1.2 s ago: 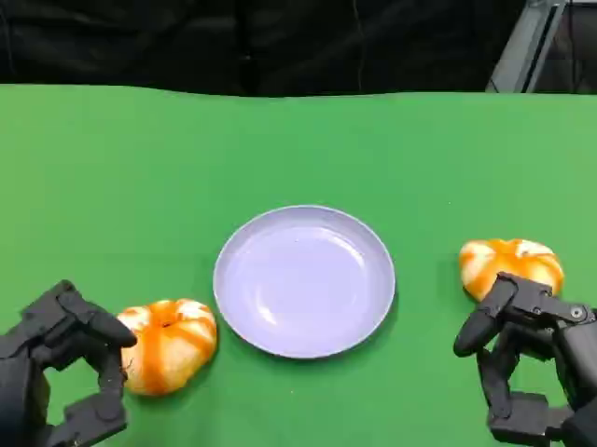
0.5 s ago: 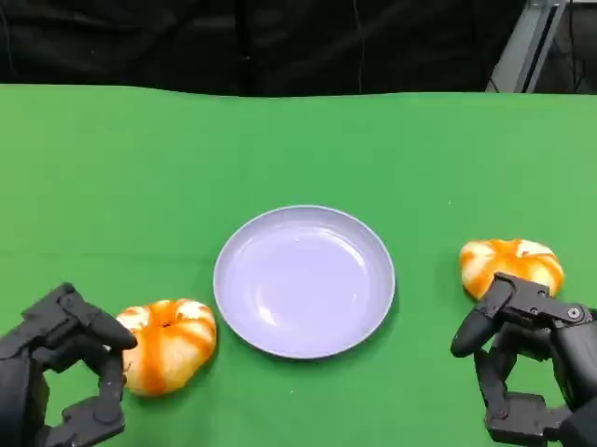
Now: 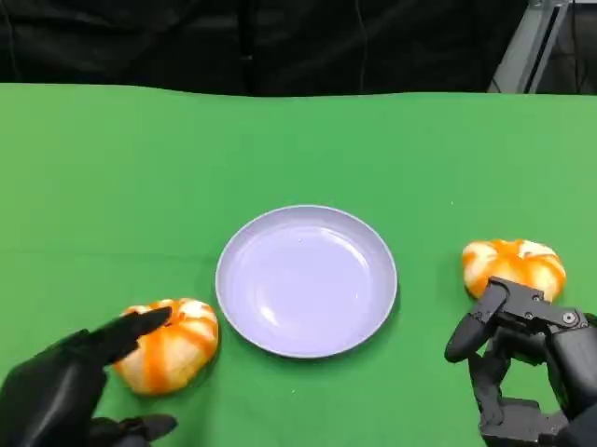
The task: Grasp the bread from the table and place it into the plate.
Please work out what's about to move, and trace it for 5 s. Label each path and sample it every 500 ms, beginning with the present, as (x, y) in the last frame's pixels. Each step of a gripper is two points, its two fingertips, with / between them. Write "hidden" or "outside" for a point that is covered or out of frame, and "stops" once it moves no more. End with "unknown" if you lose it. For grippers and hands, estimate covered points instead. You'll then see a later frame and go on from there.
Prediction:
orange-striped bread roll: (166, 346) (166, 346) (168, 343) (169, 339) (165, 316) (234, 259) (276, 261) (307, 279) (315, 306) stops
left gripper: (175, 423)/(171, 311) (181, 417)/(189, 310) (183, 391)/(198, 312) (185, 363)/(198, 319) (177, 346)/(193, 300) (240, 294)/(259, 245) (268, 295)/(300, 231) (285, 311)/(330, 229) (269, 320)/(310, 218) (232, 307)/(272, 243) (176, 330)/(212, 310)
right gripper: (475, 355)/(449, 359) (472, 358)/(446, 361) (470, 359)/(443, 364) (468, 361)/(441, 366) (465, 361)/(438, 365) (470, 360)/(443, 364) (467, 363)/(440, 368) (463, 368)/(436, 372) (460, 370)/(433, 375) stops

